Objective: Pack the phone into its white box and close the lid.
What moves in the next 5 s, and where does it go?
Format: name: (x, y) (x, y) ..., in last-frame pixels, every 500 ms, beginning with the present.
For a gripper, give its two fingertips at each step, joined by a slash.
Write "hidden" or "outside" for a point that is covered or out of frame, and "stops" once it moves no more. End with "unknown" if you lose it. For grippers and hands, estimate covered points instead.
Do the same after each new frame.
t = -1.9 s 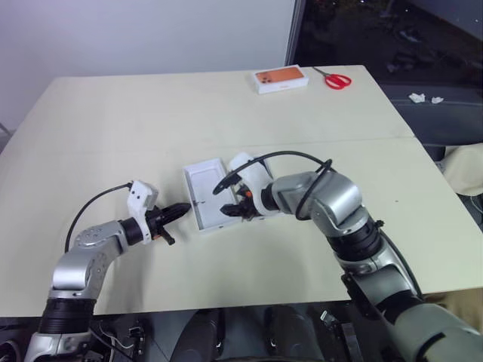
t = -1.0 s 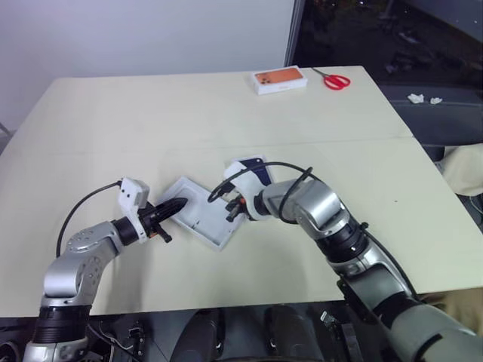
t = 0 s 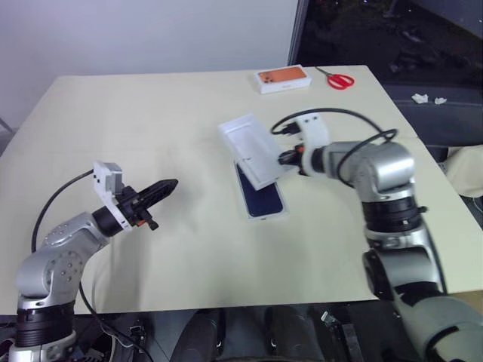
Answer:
white phone box lid: (257, 152) (332, 176) (322, 178) (324, 179) (324, 179) (319, 179) (282, 139) (239, 143) (224, 175) (225, 185) (231, 186)
left gripper: (178, 180)/(177, 183) (186, 174)/(186, 176) (188, 177)/(187, 179) (190, 190)/(189, 193) (192, 197)/(191, 200) (195, 197)/(194, 199) (188, 192)/(187, 195) (184, 184)/(183, 186) (191, 183)/(191, 186) (209, 189)/(209, 191) (224, 190)/(223, 192)
right gripper: (278, 157)/(278, 161) (352, 185)/(353, 188) (346, 176)/(349, 180) (324, 192)/(326, 195) (309, 203)/(310, 206) (312, 204)/(311, 209) (276, 166)/(277, 171) (234, 165)/(237, 168) (221, 194)/(225, 197) (221, 203)/(225, 206) (224, 199)/(227, 201)

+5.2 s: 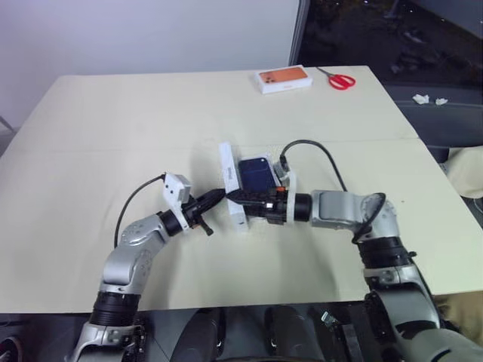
white phone box lid: (235, 186) (246, 188) (255, 190) (257, 191) (259, 191) (266, 189) (270, 184) stops
left gripper: (227, 189)/(226, 192) (237, 188)/(236, 190) (244, 187)/(244, 189) (236, 204)/(235, 207) (242, 204)/(241, 206) (246, 199)/(245, 201) (250, 189)/(249, 191) stops
right gripper: (225, 195)/(229, 198) (255, 187)/(259, 186) (284, 175)/(288, 171) (286, 182)/(288, 183) (283, 184)/(285, 186) (285, 182)/(287, 184) stops

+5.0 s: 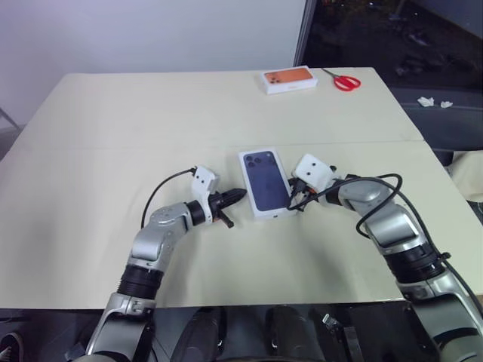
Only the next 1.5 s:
left gripper: (247, 190)/(246, 192) (251, 169)/(250, 171) (253, 163)/(252, 165) (251, 195)/(250, 197)
right gripper: (286, 180)/(288, 183) (287, 153)/(288, 155) (282, 151)/(284, 154) (277, 196)/(278, 198)

